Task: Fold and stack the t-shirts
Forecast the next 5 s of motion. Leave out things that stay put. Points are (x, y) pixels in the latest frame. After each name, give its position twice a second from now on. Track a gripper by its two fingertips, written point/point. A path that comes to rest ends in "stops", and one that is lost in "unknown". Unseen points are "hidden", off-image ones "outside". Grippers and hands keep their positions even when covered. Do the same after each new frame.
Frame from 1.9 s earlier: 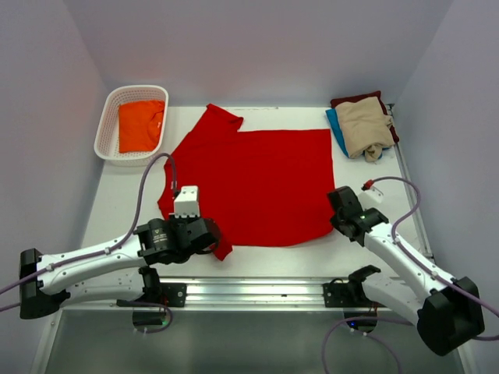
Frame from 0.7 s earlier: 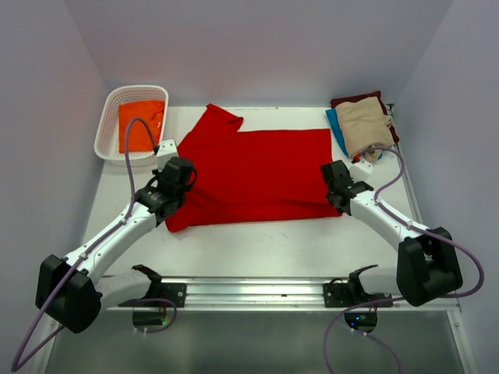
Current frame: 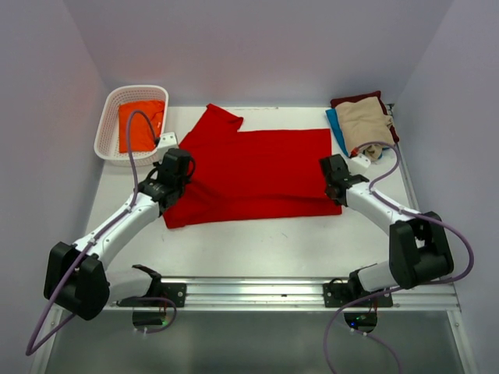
robot's left gripper: (175, 174)/(175, 174) (179, 167)/(179, 167) (178, 170)/(184, 168) (170, 158)/(196, 150) (202, 186)/(202, 186) (205, 190)/(205, 190) (206, 144)/(207, 144) (205, 166)/(207, 166) (202, 176)/(203, 176) (194, 189)/(194, 189) (190, 177)/(199, 175)
robot's right gripper: (340, 193)/(340, 193) (338, 190)/(338, 190) (335, 187)/(339, 189) (321, 163)/(342, 173) (274, 169)/(274, 169) (259, 190)/(259, 190) (253, 208)/(253, 208) stops

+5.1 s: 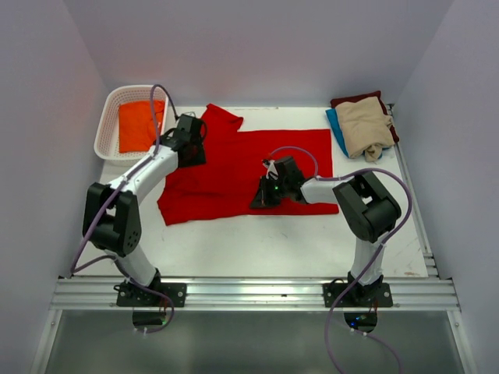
robot's left gripper: (190, 164)/(201, 162) (193, 175)/(200, 174) (190, 176)/(196, 176) (193, 180)/(193, 180) (198, 165)/(198, 165) (207, 155)/(207, 155) (197, 155)/(222, 154) (188, 167)/(213, 163) (201, 178)/(217, 174) (208, 203)/(209, 203) (202, 208)/(202, 208)
robot's right gripper: (251, 206)/(251, 206) (251, 207)/(251, 207) (251, 206)/(251, 206) (251, 206)/(251, 206) (251, 206)/(251, 206) (251, 206)/(251, 206) (251, 206)/(251, 206) (255, 205)/(255, 205) (264, 186)/(265, 186) (314, 208)/(314, 208) (312, 209)/(312, 209)

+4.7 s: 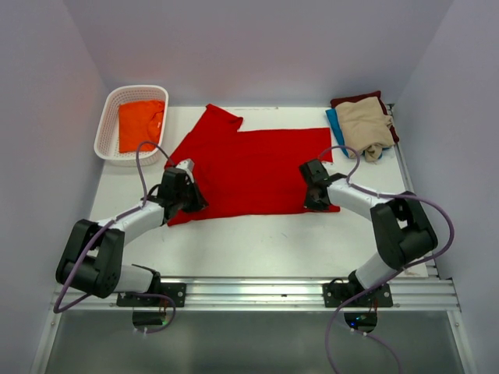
red t-shirt: (249, 170) (249, 170) (249, 170) (251, 173) (248, 180) stops
robot's left gripper: (207, 204)/(207, 204) (201, 208)/(201, 208) (198, 207)/(198, 207) (199, 211)/(199, 211) (196, 224)/(197, 224) (191, 193)/(208, 187) (188, 188)/(204, 182) (184, 188)/(200, 182) (182, 192)/(197, 185) (181, 195)/(196, 189) (182, 197)/(195, 190)
robot's right gripper: (313, 208)/(313, 208) (311, 209)/(311, 209) (304, 204)/(304, 204) (313, 217)/(313, 217) (310, 215)/(310, 215) (249, 166)/(256, 166) (216, 167)/(223, 166) (211, 174)/(214, 174) (212, 176)/(215, 176) (212, 178)/(213, 178) (214, 181)/(214, 181)

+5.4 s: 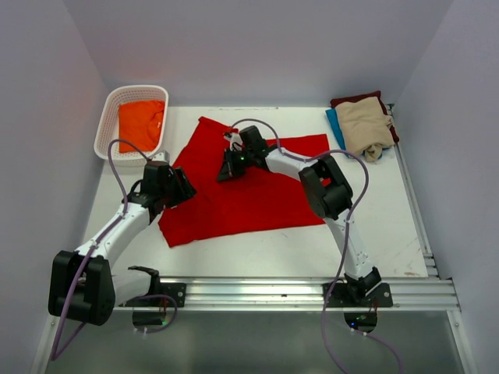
robot's left gripper: (182, 197)/(195, 191) (182, 197)/(195, 191) (182, 197)/(195, 191) (190, 149)/(207, 140) (198, 133)/(209, 124) (197, 118)/(204, 108) (195, 121)/(202, 110) (199, 119)/(205, 110) (205, 119)/(206, 117) (205, 118)/(205, 118) (202, 109)/(202, 109)
robot's right gripper: (217, 180)/(217, 180) (222, 176)/(222, 176) (219, 179)/(233, 176) (237, 164)/(258, 157) (275, 187)/(295, 180) (282, 197)/(302, 191) (282, 199)/(301, 192) (281, 199)/(300, 193) (288, 198)/(295, 196) (294, 197)/(296, 196) (294, 188)/(309, 187)

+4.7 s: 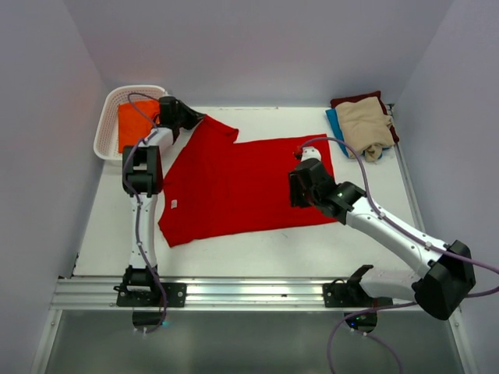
red t-shirt: (247, 185) (247, 184) (247, 185) (248, 186) (248, 186) (248, 186) (248, 186) (249, 188) (249, 196) stops
robot's left gripper: (204, 116)/(204, 116) (199, 110)/(199, 110) (197, 124)/(197, 124) (198, 132)/(198, 132) (198, 134)/(198, 134) (198, 135)/(198, 135) (191, 136)/(192, 136) (188, 140)/(188, 140) (182, 172)/(182, 171) (181, 191)/(181, 191) (177, 185)/(177, 185)
robot's right gripper: (291, 196)/(302, 194) (302, 158)/(325, 164) (300, 129)/(316, 135) (325, 130)/(341, 136) (324, 135)/(335, 140) (324, 135)/(324, 135) (327, 145)/(327, 145) (333, 135)/(333, 135) (340, 160)/(340, 160) (340, 179)/(340, 179) (340, 181)/(340, 181)

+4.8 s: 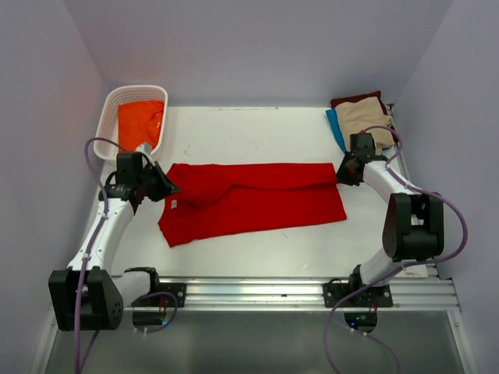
robot's left gripper: (178, 189)/(178, 189) (176, 186)/(176, 186) (176, 195)/(176, 194) (174, 210)/(174, 210) (176, 217)/(176, 217) (163, 214)/(184, 199) (192, 188)/(192, 188) (213, 205)/(213, 205) (213, 225)/(213, 225) (207, 218)/(207, 218) (205, 212)/(205, 212)
robot's right gripper: (340, 180)/(340, 180) (340, 182)/(340, 182) (340, 185)/(340, 185) (340, 185)/(340, 185) (340, 187)/(340, 187) (331, 180)/(355, 190) (301, 176)/(301, 176) (271, 190)/(271, 190) (265, 192)/(265, 192) (258, 195)/(258, 195) (239, 208)/(239, 208)

